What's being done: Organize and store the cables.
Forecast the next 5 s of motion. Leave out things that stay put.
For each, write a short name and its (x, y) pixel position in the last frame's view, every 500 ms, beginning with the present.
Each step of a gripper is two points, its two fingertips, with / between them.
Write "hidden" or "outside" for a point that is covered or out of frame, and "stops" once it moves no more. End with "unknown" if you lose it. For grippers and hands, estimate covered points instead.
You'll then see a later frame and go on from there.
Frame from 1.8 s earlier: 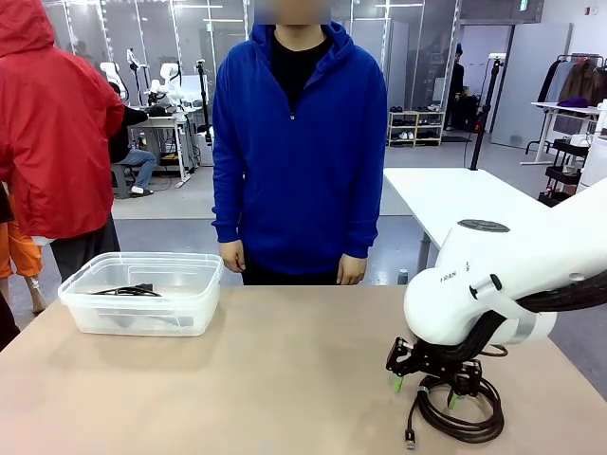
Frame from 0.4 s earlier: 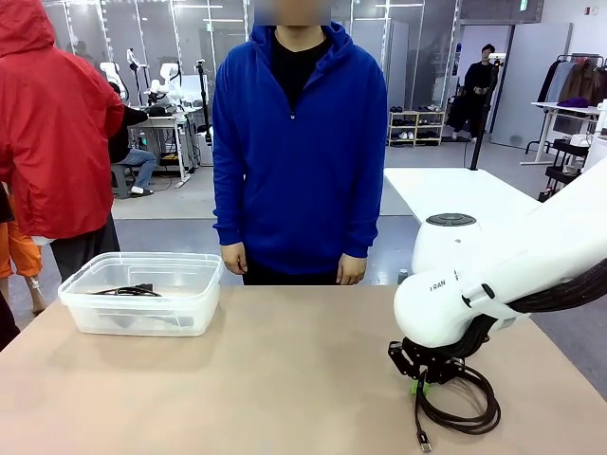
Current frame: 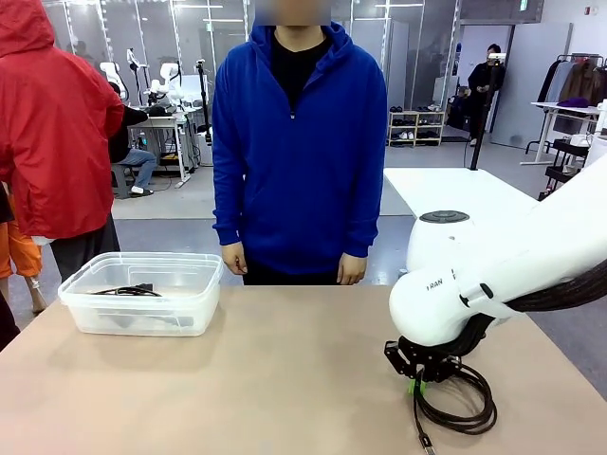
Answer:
coiled black USB cable: (453, 402) (448, 380) (451, 383) (418, 358) (342, 351) (251, 367) (248, 367) (242, 372) (242, 379) (243, 387) (243, 389)
robot's left gripper: outside outside outside outside outside outside outside outside outside outside (29, 296)/(32, 270)
robot's right gripper: (421, 395)/(415, 393) (414, 369)/(408, 368) (419, 374)/(412, 373) (402, 358)/(396, 358) (301, 345)/(295, 346) (222, 372)/(216, 372) (214, 371)/(208, 372) (211, 374)/(203, 375) (224, 376)/(199, 378) (252, 358)/(203, 358) (322, 345)/(273, 340)

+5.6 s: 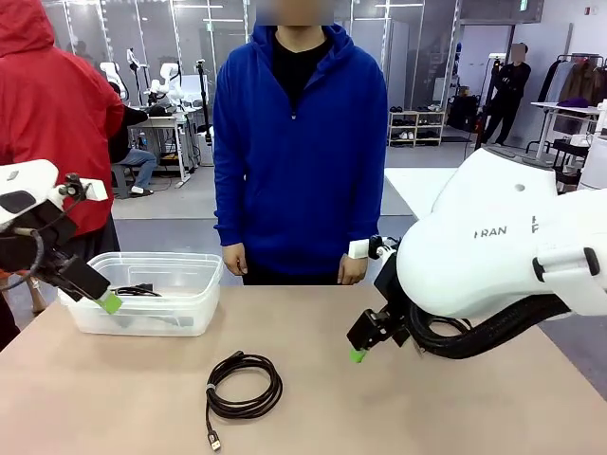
robot's left gripper: (112, 305)/(83, 292) (109, 304)/(81, 292) (167, 336)/(119, 348) (199, 345)/(148, 354) (224, 350)/(176, 357) (228, 344)/(181, 351) (225, 353)/(177, 360) (226, 368)/(179, 375) (228, 380)/(181, 388) (227, 380)/(183, 389) (220, 385)/(191, 391)
robot's right gripper: (395, 349)/(353, 361) (395, 349)/(353, 362) (446, 281)/(422, 294) (572, 307)/(562, 321) outside outside (592, 303)/outside stops

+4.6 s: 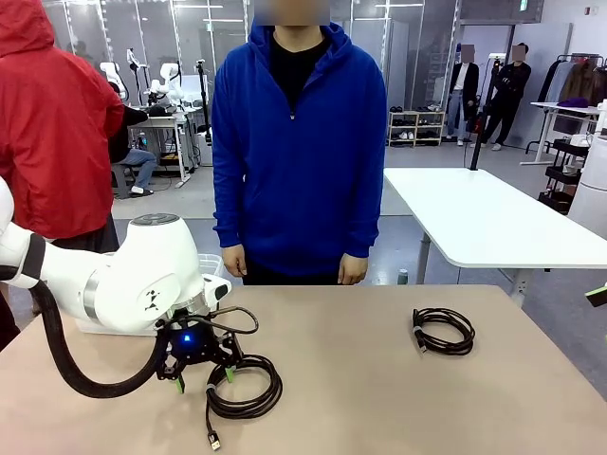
coiled black USB cable: (243, 389) (241, 389) (239, 388) (237, 359) (234, 354) (216, 336) (187, 299) (165, 267) (157, 264) (154, 276) (150, 287)
robot's left gripper: (225, 382)/(188, 390) (214, 387)/(197, 390) (210, 391)/(204, 392) (207, 360)/(202, 360) (202, 340)/(196, 340) (194, 337)/(189, 337) (162, 286)/(157, 286) (137, 258)/(133, 258) (133, 255)/(129, 255) (131, 276)/(120, 276) (143, 276)/(107, 278)

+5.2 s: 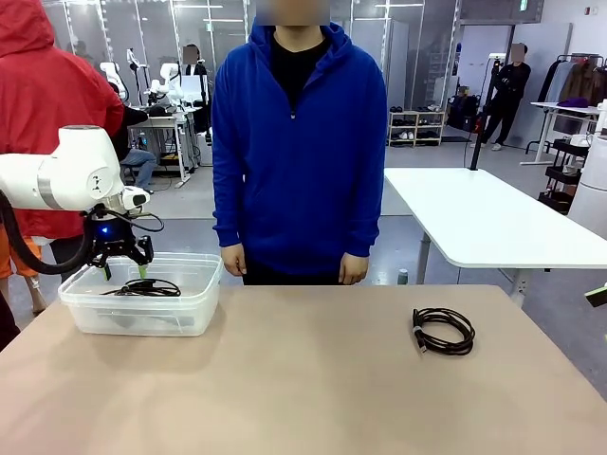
robot's left gripper: (141, 276)/(111, 278) (142, 271)/(106, 273) (142, 273)/(106, 275) (142, 273)/(106, 275) (137, 268)/(102, 267) (94, 275)/(65, 268) (57, 281)/(34, 272) (60, 282)/(38, 271) (31, 290)/(20, 268) outside outside/(1, 276)
robot's right gripper: (591, 304)/outside (591, 304)/outside (591, 304)/outside (591, 304)/outside (589, 285)/outside (525, 273)/(529, 299) (502, 289)/(494, 312) (501, 284)/(494, 308) (481, 291)/(458, 303) (454, 300)/(422, 305) (434, 324)/(399, 327)

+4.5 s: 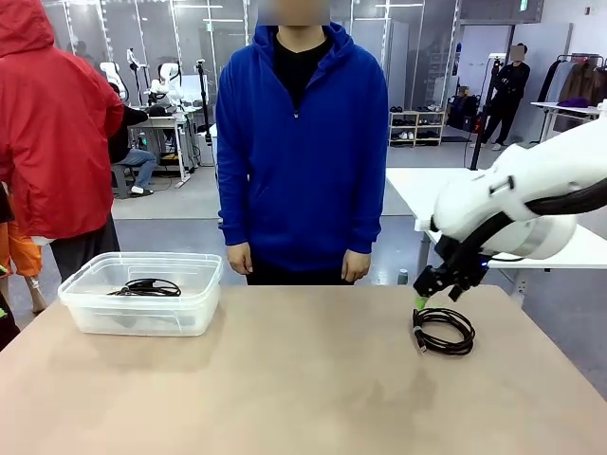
coiled black USB cable: (443, 332) (443, 332) (443, 332) (444, 331) (446, 330) (448, 328) (449, 314) (420, 311) (359, 326) (325, 338) (314, 347)
robot's right gripper: (454, 300)/(422, 305) (434, 324)/(399, 327) (437, 332)/(400, 333) (430, 335)/(405, 335) (427, 338)/(413, 338) (427, 337)/(420, 337) (427, 318)/(421, 319) (401, 314)/(395, 315) (330, 327)/(323, 328) (291, 349)/(284, 350) (290, 350)/(274, 351)

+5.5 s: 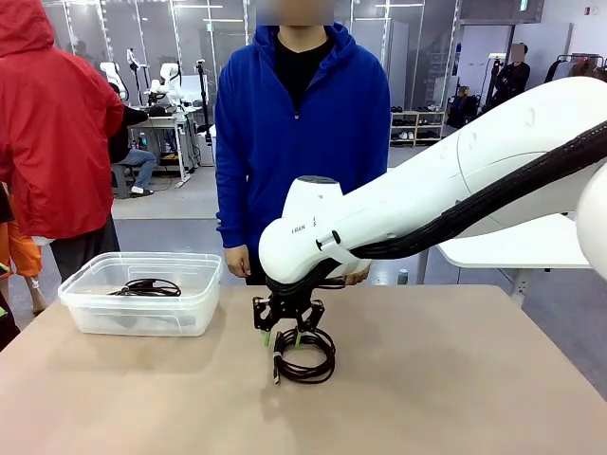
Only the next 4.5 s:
robot's left gripper: outside/(1, 276) (47, 321)/(38, 290) (162, 319)/(130, 300) (227, 316)/(184, 303) (249, 309)/(204, 304) (267, 321)/(223, 315) (278, 330)/(237, 325) (286, 339)/(246, 335) (283, 339)/(243, 335) (280, 355)/(240, 350)
robot's right gripper: (293, 344)/(266, 343) (342, 322)/(302, 321) (432, 305)/(403, 313) (494, 301)/(488, 322) (556, 304)/(568, 340) (588, 308)/(602, 344) (591, 309)/(605, 345) (589, 316)/(605, 352) stops

